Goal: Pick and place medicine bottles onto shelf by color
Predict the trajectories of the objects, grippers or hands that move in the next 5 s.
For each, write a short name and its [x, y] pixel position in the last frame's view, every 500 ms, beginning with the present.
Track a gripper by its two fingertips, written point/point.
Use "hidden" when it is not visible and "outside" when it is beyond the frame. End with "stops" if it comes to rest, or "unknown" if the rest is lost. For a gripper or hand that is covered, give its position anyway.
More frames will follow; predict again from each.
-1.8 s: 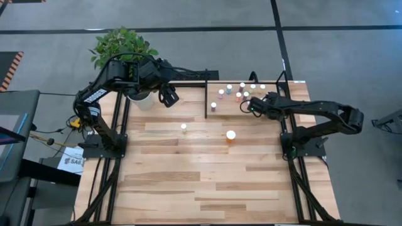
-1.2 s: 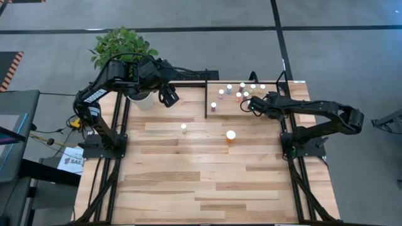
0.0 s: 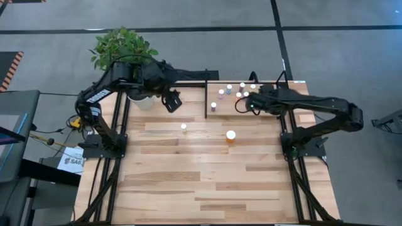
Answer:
robot's left gripper: [173, 83]/[179, 91] [171, 111]/[177, 119] [171, 134]/[179, 141] [179, 127]/[187, 133] [175, 123]/[179, 131] [172, 122]/[174, 130] [179, 118]/[181, 127] [178, 117]/[181, 128] [182, 122]/[185, 133] [182, 123]/[184, 131] [185, 127]/[186, 130]
robot's right gripper: [262, 101]/[270, 100] [243, 103]/[248, 98] [217, 125]/[217, 118] [220, 128]/[221, 121] [220, 124]/[221, 117] [220, 119]/[222, 113] stops

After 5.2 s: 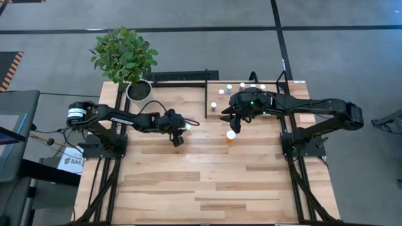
small yellow bottle with white cap: [187, 128] [185, 128] [185, 128] [187, 128] [196, 128] [205, 128] [208, 128] stops
robot's left gripper: [185, 127]/[186, 130] [184, 125]/[186, 131] [184, 124]/[186, 130] [187, 125]/[188, 128] [199, 126]/[200, 130] [209, 126]/[210, 129] [208, 123]/[210, 128] [204, 120]/[208, 127] [183, 122]/[187, 129] [181, 129]/[184, 136] [183, 122]/[187, 129]
robot's right gripper: [220, 118]/[222, 112] [220, 118]/[222, 112] [220, 118]/[222, 112] [220, 118]/[222, 112] [220, 118]/[222, 112] [220, 118]/[222, 112] [220, 118]/[222, 112] [220, 118]/[222, 112] [220, 118]/[222, 112] [220, 118]/[222, 112] [219, 106]/[221, 101]

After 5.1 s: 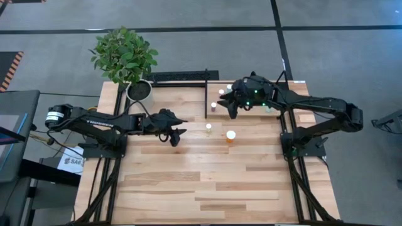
robot's left gripper: [183, 123]/[186, 129] [182, 125]/[185, 132] [181, 125]/[185, 132] [180, 129]/[183, 136] stops
robot's right gripper: [218, 104]/[220, 98] [215, 102]/[218, 99] [211, 104]/[214, 101] [204, 116]/[210, 112] [207, 125]/[213, 121] [205, 127]/[212, 121] [204, 129]/[211, 123] [206, 128]/[212, 123] [207, 126]/[211, 123] [221, 113]/[225, 111] [226, 107]/[230, 104]

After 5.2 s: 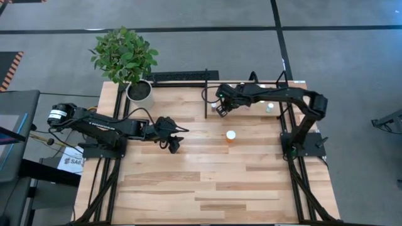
robot's right gripper: [227, 106]/[231, 103] [228, 100]/[232, 97] [226, 95]/[230, 93] [225, 95]/[229, 93] [223, 96]/[228, 94] [223, 96]/[227, 94] [221, 96]/[225, 94] stops

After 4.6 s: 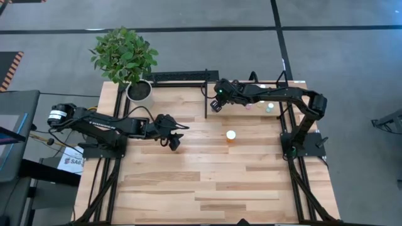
robot's left gripper: [179, 128]/[183, 135] [179, 128]/[183, 135] [179, 128]/[183, 135] [179, 128]/[183, 135] [179, 128]/[183, 135] [179, 128]/[183, 135] [179, 128]/[183, 135] [179, 128]/[183, 135] [159, 127]/[163, 135] [151, 124]/[152, 130] [152, 128]/[155, 132]
robot's right gripper: [217, 97]/[221, 93] [219, 98]/[223, 95] [220, 99]/[224, 96] [220, 99]/[225, 97] [220, 99]/[225, 96] [223, 102]/[230, 98] [222, 107]/[228, 102] [230, 107]/[237, 102] [242, 120]/[248, 114] [243, 127]/[249, 122] [239, 126]/[244, 121]

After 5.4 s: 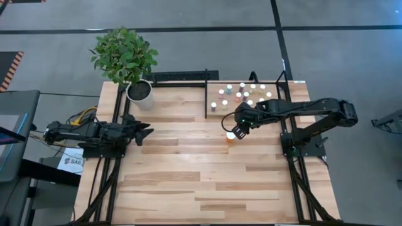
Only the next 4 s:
robot's right gripper: [238, 126]/[244, 121] [238, 126]/[243, 121] [220, 122]/[225, 118] [222, 124]/[227, 119] [221, 125]/[226, 120] [226, 129]/[233, 129] [227, 136]/[237, 136] stops

